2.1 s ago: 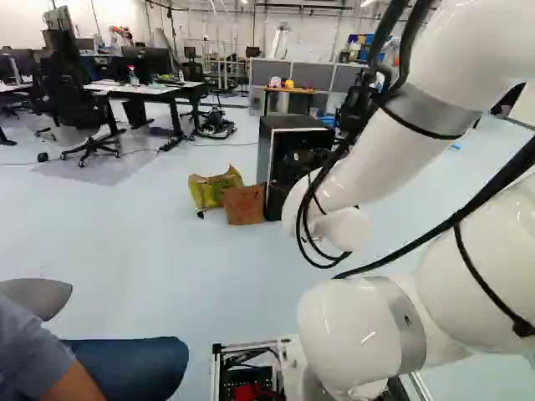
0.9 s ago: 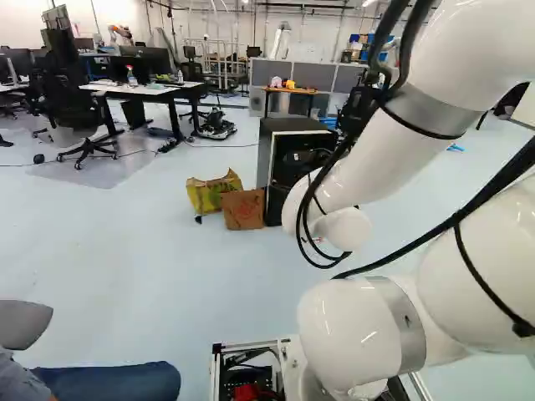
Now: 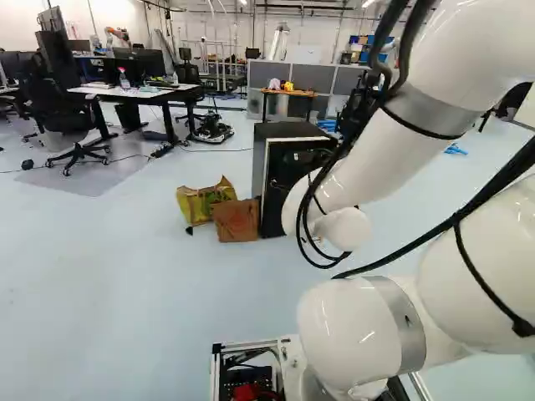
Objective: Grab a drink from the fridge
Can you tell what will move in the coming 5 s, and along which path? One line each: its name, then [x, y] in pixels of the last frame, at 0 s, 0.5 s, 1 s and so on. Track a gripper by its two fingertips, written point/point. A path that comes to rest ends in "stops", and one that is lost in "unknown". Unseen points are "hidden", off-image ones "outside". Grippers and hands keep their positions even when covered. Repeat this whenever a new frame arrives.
black mini fridge door: [298, 188] [298, 194] [301, 200] [307, 209] [308, 217] [307, 223] stops

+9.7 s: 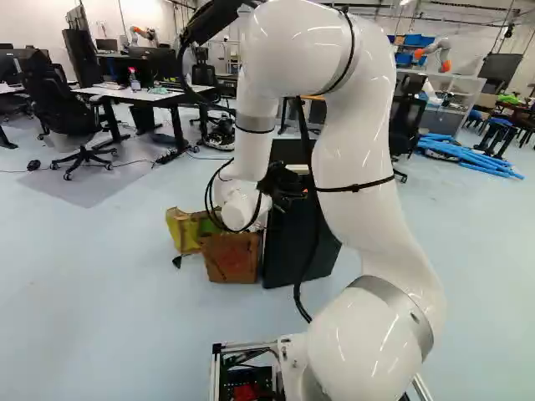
black mini fridge door: [308, 228] [310, 233] [311, 234] [312, 236] [314, 239] [317, 243] [321, 247] [326, 251] [330, 254] [336, 257] [344, 260]
robot's right gripper: [277, 177]/[305, 191] [274, 183]/[304, 196] [280, 182]/[310, 197] [287, 185]/[316, 202] [293, 189]/[323, 208] [301, 195]/[331, 215] [310, 202]/[342, 225] [320, 209]/[351, 235] [332, 214]/[361, 246] [343, 216]/[367, 251] [352, 217]/[371, 252]

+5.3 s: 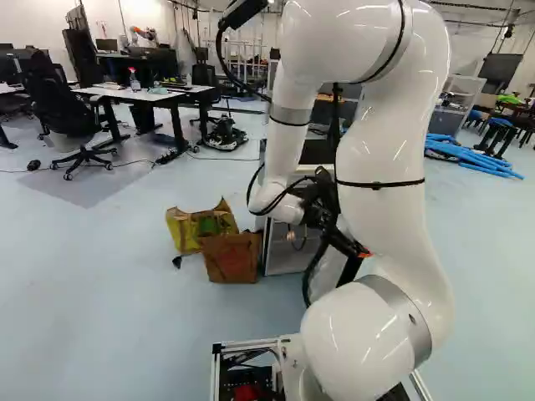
black mini fridge door: [349, 261] [359, 263] [370, 263] [382, 261] [392, 257] [398, 254] stops
robot's right gripper: [359, 216]/[374, 252] [373, 215]/[381, 250] [386, 213]/[388, 247] [397, 210]/[394, 243] [404, 209]/[398, 240] [408, 208]/[400, 237] [406, 207]/[402, 237] [396, 199]/[405, 230] [381, 191]/[403, 221] [372, 186]/[401, 212] [361, 182]/[395, 205]

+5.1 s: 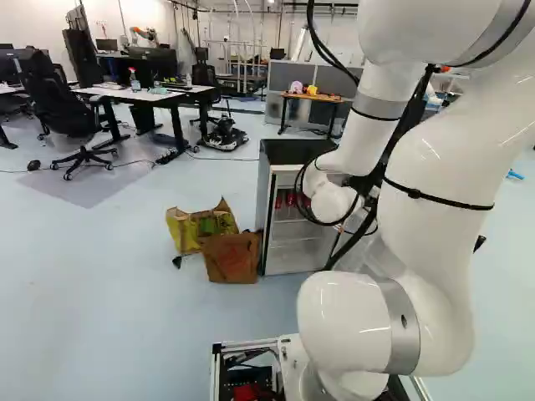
robot's right gripper: [359, 182]/[393, 204] [340, 186]/[375, 202] [320, 190]/[353, 200] [301, 196]/[333, 201] [300, 203]/[332, 208] [299, 209]/[330, 214] [299, 215]/[329, 219] [299, 213]/[328, 218] [301, 208]/[329, 212] [299, 208]/[325, 211] [294, 206]/[319, 208]

